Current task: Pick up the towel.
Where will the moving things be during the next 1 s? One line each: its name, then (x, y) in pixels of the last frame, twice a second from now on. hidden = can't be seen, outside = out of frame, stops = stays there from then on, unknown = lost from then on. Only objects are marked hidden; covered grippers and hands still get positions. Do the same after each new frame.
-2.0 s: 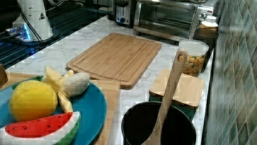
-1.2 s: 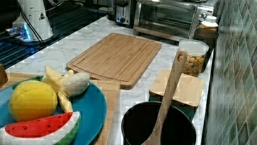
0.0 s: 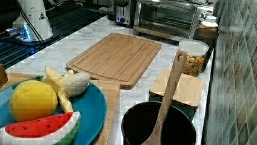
grey-green towel: (197, 1) (188, 2) (180, 3)

